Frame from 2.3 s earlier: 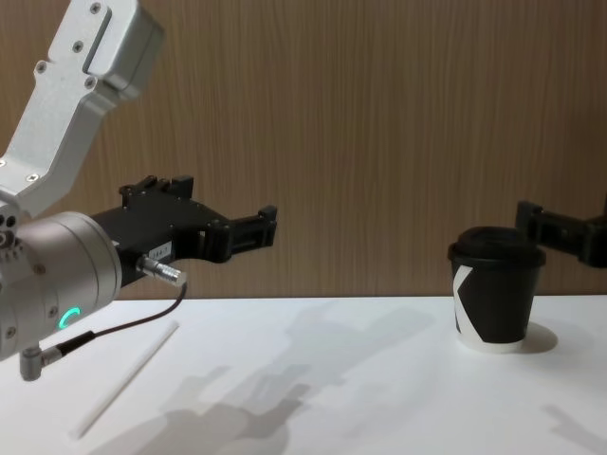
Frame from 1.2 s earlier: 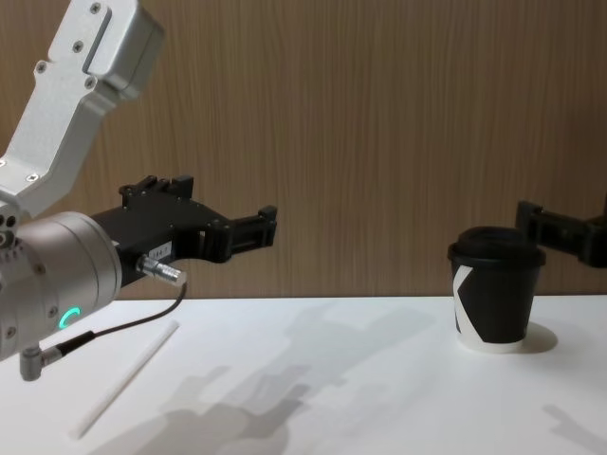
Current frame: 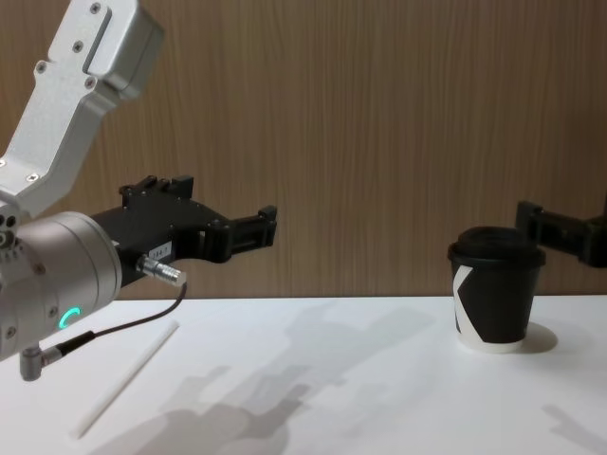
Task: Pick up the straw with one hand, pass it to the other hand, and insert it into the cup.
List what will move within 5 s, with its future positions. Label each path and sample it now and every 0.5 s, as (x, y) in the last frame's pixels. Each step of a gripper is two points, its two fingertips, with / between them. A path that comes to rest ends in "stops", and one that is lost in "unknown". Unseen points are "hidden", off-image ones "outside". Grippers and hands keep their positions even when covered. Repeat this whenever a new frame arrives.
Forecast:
left gripper: (187, 185)/(271, 215) (187, 185)/(271, 215) (187, 185)/(271, 215) (187, 187)/(271, 217) (186, 189)/(271, 219) (178, 192)/(263, 220) (153, 200)/(242, 224) (119, 222)/(213, 241) (87, 258)/(186, 270) (61, 296)/(165, 300) (47, 334)/(152, 332)

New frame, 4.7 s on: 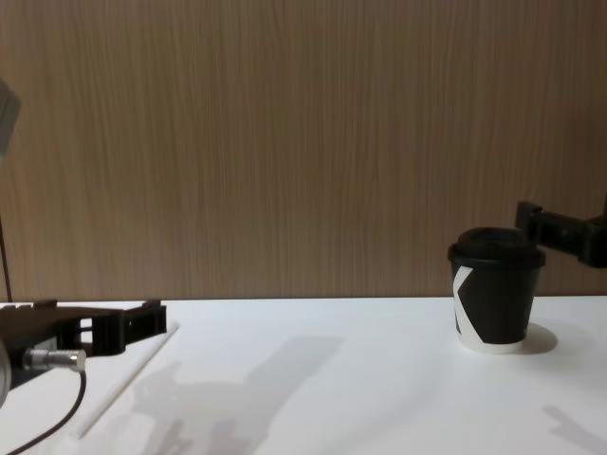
left gripper: (51, 308)/(156, 310) (45, 351)/(149, 346) (49, 372)/(150, 366) (51, 377)/(149, 374) (52, 383)/(149, 382) (55, 384)/(152, 381) (57, 385)/(152, 383) (58, 389)/(151, 387) (63, 393)/(154, 390) (72, 396)/(159, 394) (75, 399)/(157, 395)

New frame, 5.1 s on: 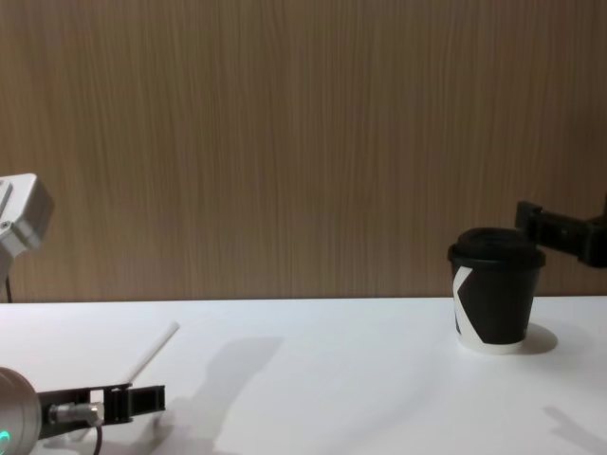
left gripper: (75, 399)/(156, 395) (84, 400)/(146, 398) (90, 401)/(142, 399) (95, 401)/(138, 400) (100, 401)/(134, 400) (106, 401)/(131, 400) (110, 401)/(128, 399) stops

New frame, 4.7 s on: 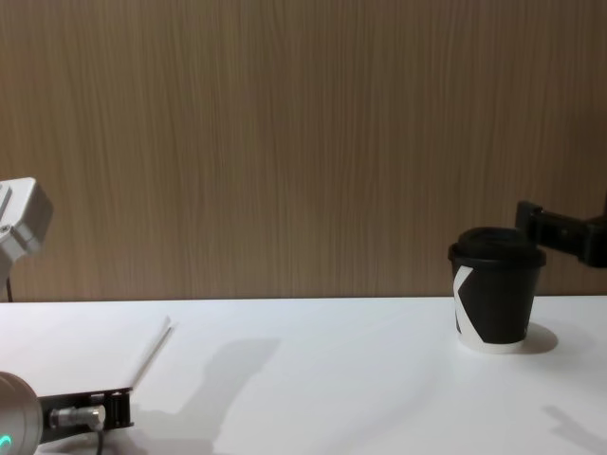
white straw: (130, 376) (132, 374) (155, 332) (198, 280) (242, 227) (273, 205) (305, 182) (337, 159) (344, 152) (352, 144) (359, 138)
left gripper: (113, 400)/(123, 399) (115, 398)/(125, 397) (124, 363)/(135, 364) (156, 314)/(165, 317) (187, 264)/(196, 270) (212, 243)/(221, 249) (237, 222)/(246, 228) (263, 201)/(271, 208) (269, 194)/(277, 201) (275, 187)/(283, 194) (280, 182)/(288, 189)

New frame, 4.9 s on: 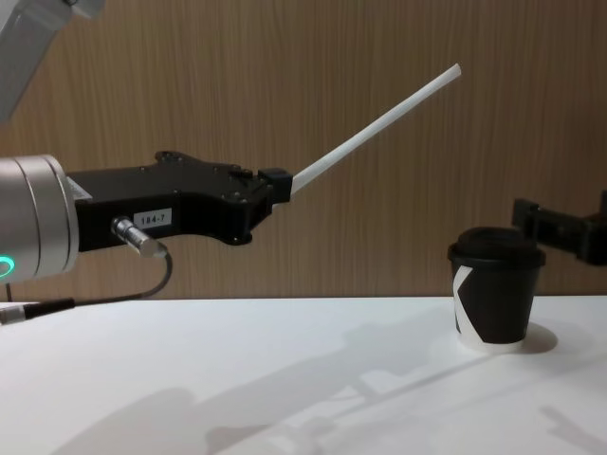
right gripper: (518, 213)/(605, 206) (504, 186)/(583, 191) (489, 159)/(560, 177) (466, 138)/(532, 179) (439, 112)/(502, 173) (425, 81)/(486, 150) (409, 65)/(468, 135) (392, 64)/(450, 133) (378, 80)/(436, 145) (369, 87)/(425, 148) (363, 91)/(415, 146)

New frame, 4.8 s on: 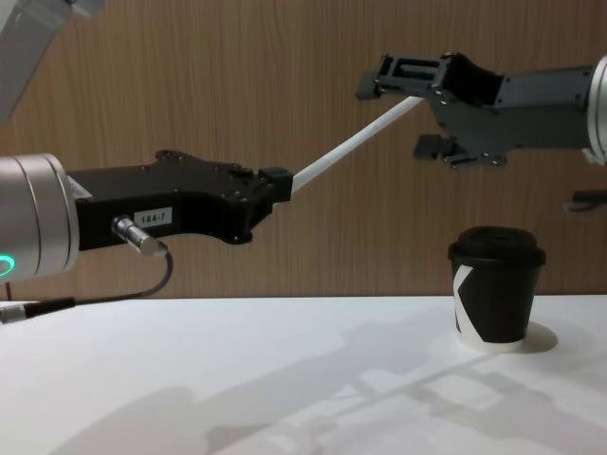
white straw: (359, 137) (359, 137) (359, 137) (363, 140) (369, 142) (372, 142) (376, 151) (389, 137) (412, 108) (452, 63) (496, 14)
left gripper: (281, 181)/(289, 188) (281, 181)/(289, 188) (281, 181)/(289, 188) (281, 181)/(289, 188) (281, 181)/(289, 188) (280, 180)/(292, 189) (273, 175)/(306, 193) (261, 168)/(322, 201) (254, 165)/(328, 204) stops
right gripper: (364, 87)/(420, 147) (362, 96)/(408, 144) (359, 104)/(396, 141) (365, 115)/(386, 135) (373, 120)/(382, 128) (376, 122)/(382, 128) (378, 119)/(384, 126) (387, 101)/(392, 108) (408, 66)/(413, 71) (445, 33)/(450, 35) (485, 0)/(490, 0)

